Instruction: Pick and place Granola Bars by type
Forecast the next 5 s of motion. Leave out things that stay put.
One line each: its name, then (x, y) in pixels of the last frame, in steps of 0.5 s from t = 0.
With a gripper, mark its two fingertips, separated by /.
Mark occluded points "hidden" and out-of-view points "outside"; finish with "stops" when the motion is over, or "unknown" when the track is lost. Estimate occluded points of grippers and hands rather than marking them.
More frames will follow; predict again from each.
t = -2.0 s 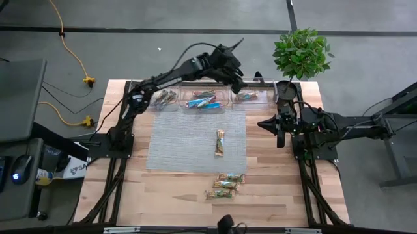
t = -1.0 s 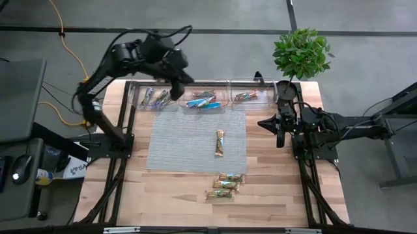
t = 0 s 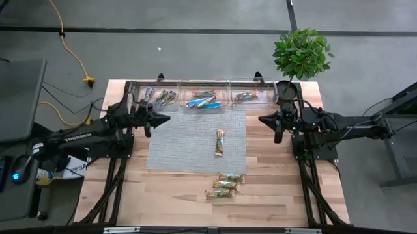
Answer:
green and gold granola bar: (220, 142) (220, 142) (220, 142) (220, 142) (220, 142) (220, 142) (220, 142) (220, 142) (221, 141) (216, 137) (220, 115)
robot's left gripper: (171, 117)/(171, 117) (167, 125)/(167, 125) (170, 134)/(170, 134) (171, 140)/(171, 140) stops
robot's right gripper: (258, 118)/(258, 118) (260, 113)/(260, 113) (260, 112)/(260, 112) (258, 118)/(258, 118) (246, 120)/(246, 120) (227, 136)/(227, 136) (218, 140)/(224, 138) (216, 141)/(223, 140) (214, 142)/(220, 141) (213, 141)/(215, 140) (212, 113)/(213, 112)

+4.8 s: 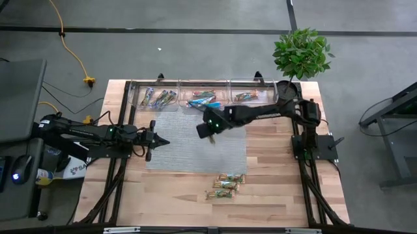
green and gold granola bar: (210, 132) (233, 97) (247, 94) (244, 97) hidden (244, 97) stops
green and gold granola bar: (231, 177) (231, 177) (231, 177) (231, 177) (231, 177) (231, 177) (231, 177) (231, 177) (231, 177) (231, 177) (224, 169)
robot's right gripper: (207, 131)/(208, 130) (235, 94)/(237, 93) (247, 92)/(248, 91) (237, 92)/(242, 90) (215, 126)/(217, 121) (228, 170)/(231, 164) (230, 181)/(233, 174) (233, 178)/(234, 170) (236, 184)/(235, 176) (235, 182)/(235, 174) (230, 177)/(231, 174)

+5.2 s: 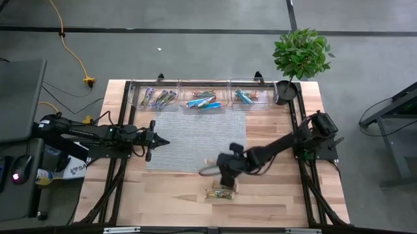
green and gold granola bar: (219, 164) (229, 104) (243, 92) (245, 95) (246, 96) (246, 96) (246, 96) (246, 96) (246, 96) (246, 96) hidden
robot's right gripper: (221, 167)/(222, 164) (226, 105)/(228, 103) (250, 89)/(252, 88) (247, 97)/(249, 97) (237, 97)/(243, 94) (212, 107)/(216, 103) (217, 164)/(219, 157) (226, 188)/(226, 180) (226, 191)/(227, 183) (225, 190)/(226, 183) (224, 186)/(225, 182)

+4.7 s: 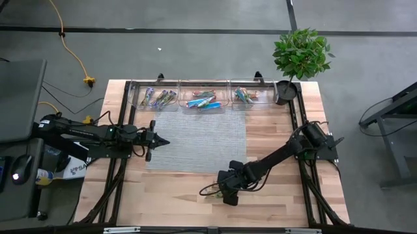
green and gold granola bar: (225, 186) hidden hidden hidden (253, 95) (255, 97) stops
robot's right gripper: (225, 189)/(226, 182) (217, 178)/(218, 175) (210, 126)/(213, 124) (240, 93)/(242, 93) (248, 91)/(251, 91) (250, 93)/(254, 92) (221, 93)/(226, 90) (201, 150)/(201, 143) (217, 193)/(217, 185) (221, 195)/(221, 187) (223, 200)/(222, 191)

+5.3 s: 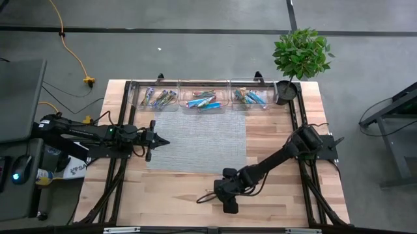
green and gold granola bar: (219, 194) (219, 194) (215, 193) (207, 160) (200, 108) (228, 92) (239, 94) stops
robot's right gripper: (222, 200)/(222, 190) (223, 199)/(223, 190) (222, 197)/(222, 192) (198, 170)/(199, 166) (217, 113)/(219, 111) (238, 92)/(241, 91) (245, 98)/(248, 96) (244, 92)/(250, 88) (230, 82)/(234, 79) (251, 94)/(251, 94) (270, 113)/(270, 113)

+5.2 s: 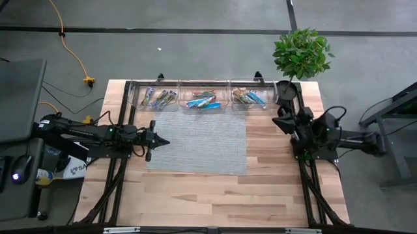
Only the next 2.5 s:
robot's right gripper: (272, 119)/(272, 119) (274, 132)/(274, 132) (262, 131)/(262, 131) stops

